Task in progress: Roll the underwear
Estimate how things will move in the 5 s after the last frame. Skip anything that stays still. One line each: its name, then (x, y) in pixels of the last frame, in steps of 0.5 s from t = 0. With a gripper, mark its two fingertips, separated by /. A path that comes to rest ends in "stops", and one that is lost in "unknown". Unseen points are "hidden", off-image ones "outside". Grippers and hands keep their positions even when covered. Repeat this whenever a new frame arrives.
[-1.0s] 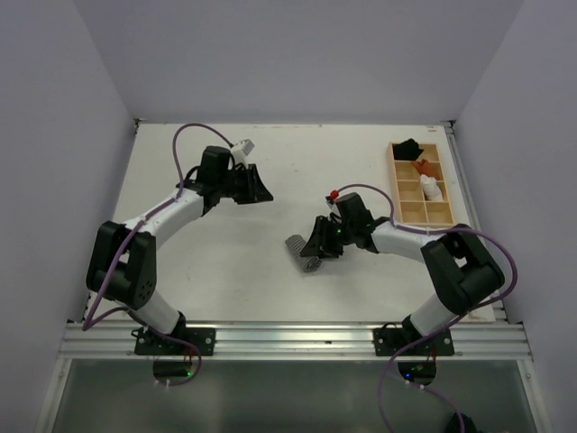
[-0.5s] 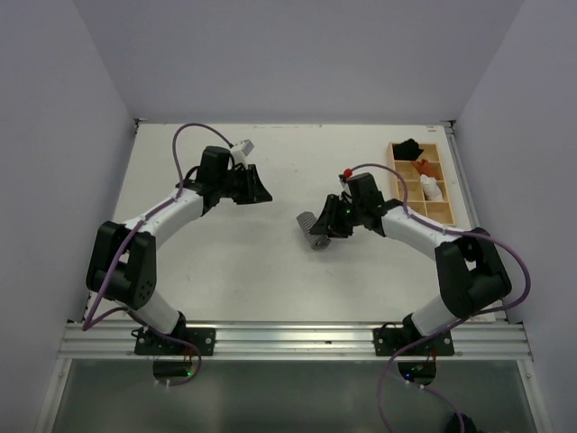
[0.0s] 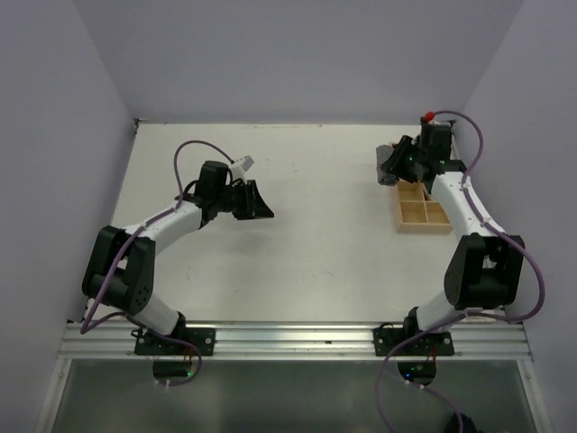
rolled gray striped underwear: (387, 165) (397, 173) (404, 177) (406, 175) (408, 174) (409, 175) stops
robot's left gripper: (268, 215)/(273, 214) (268, 224)/(272, 223) stops
robot's right gripper: (383, 168)/(392, 172) (399, 179)/(408, 181) (401, 178)/(410, 180) (403, 176)/(412, 179) (406, 177)/(415, 179) (406, 178)/(414, 180) (407, 186)/(415, 189) (407, 185)/(415, 188) (406, 186)/(415, 189) (404, 186)/(417, 190) (404, 185)/(422, 192)

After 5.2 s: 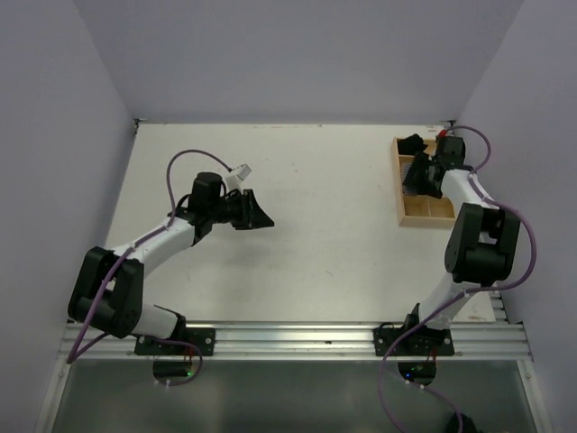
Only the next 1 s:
robot's left gripper: (269, 223)/(273, 223) (272, 188)/(280, 188) (259, 178)/(279, 178)
robot's right gripper: (405, 184)/(424, 191) (384, 169)/(413, 181) (364, 189)/(393, 199)

